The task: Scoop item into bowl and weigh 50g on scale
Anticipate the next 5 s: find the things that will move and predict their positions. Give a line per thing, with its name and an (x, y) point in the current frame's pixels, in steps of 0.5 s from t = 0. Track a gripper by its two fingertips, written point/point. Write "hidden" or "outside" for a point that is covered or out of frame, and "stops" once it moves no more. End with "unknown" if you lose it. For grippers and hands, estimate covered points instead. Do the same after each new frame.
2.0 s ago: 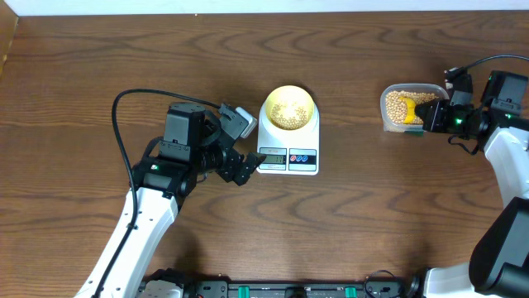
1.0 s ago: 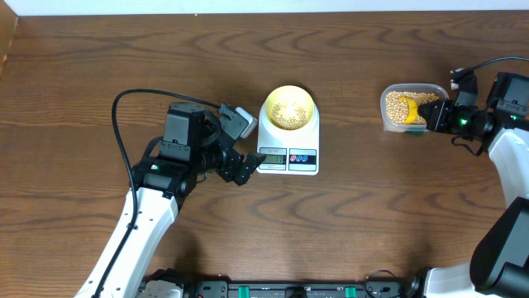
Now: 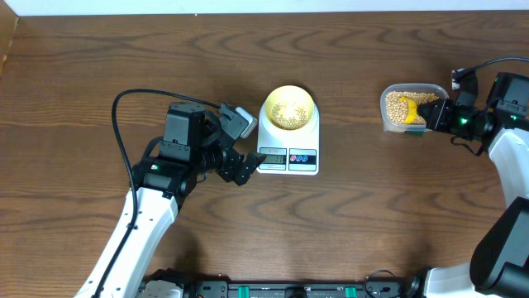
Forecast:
yellow measuring scoop: (411, 109) (410, 109) (410, 108) (417, 106) (423, 104) (423, 100) (421, 96) (417, 94) (403, 93) (375, 95) (348, 95)
robot's right gripper: (419, 108)/(419, 108) (416, 110)/(416, 110) (418, 111)/(418, 111) (421, 110)/(421, 110) (439, 108)/(439, 108) (441, 106)/(441, 106) (443, 101)/(443, 101) (441, 100)/(441, 100) (427, 98)/(427, 98) (395, 99)/(395, 99) (367, 95)/(367, 95)

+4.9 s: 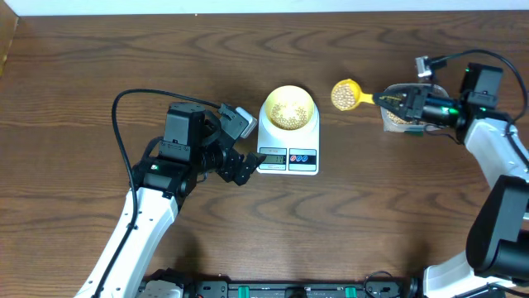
yellow measuring scoop: (352, 96) (331, 91) (311, 87) (310, 87) (309, 87) (308, 87) (308, 86) (305, 88) stops
robot's right gripper: (373, 96)/(373, 96) (343, 88)/(343, 88) (330, 87)/(330, 87) (329, 86)/(329, 86) (326, 87)/(326, 87) (326, 87)/(326, 87) (326, 87)/(326, 87) (319, 89)/(319, 89) stops

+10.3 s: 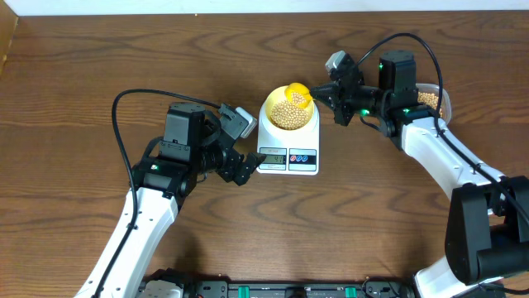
yellow measuring scoop: (302, 95) (302, 96) (297, 100) (295, 102) (296, 104) (296, 106) (298, 104) (300, 96) (299, 87) (296, 73) (332, 53)
robot's right gripper: (312, 91)/(312, 91) (312, 93)/(312, 93) (310, 92)/(310, 92) (306, 94)/(306, 94) (306, 92)/(306, 92) (308, 95)/(308, 95) (309, 101)/(309, 101) (310, 96)/(310, 96) (310, 91)/(310, 91) (308, 68)/(308, 68) (340, 53)/(340, 53)

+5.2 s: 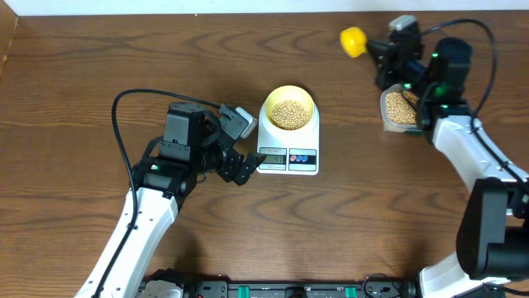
yellow measuring scoop: (358, 43) (379, 42) (393, 43) (406, 44) (414, 67) (421, 90) (429, 113) (422, 113) (415, 112) (411, 109) (410, 107)
robot's right gripper: (372, 43)/(372, 43) (391, 42)/(391, 42) (402, 39)/(402, 39) (419, 45)/(419, 45) (425, 59)/(425, 59) (438, 90)/(438, 90) (437, 97)/(437, 97) (430, 96)/(430, 96) (419, 97)/(419, 97) (416, 97)/(416, 97) (422, 97)/(422, 97)

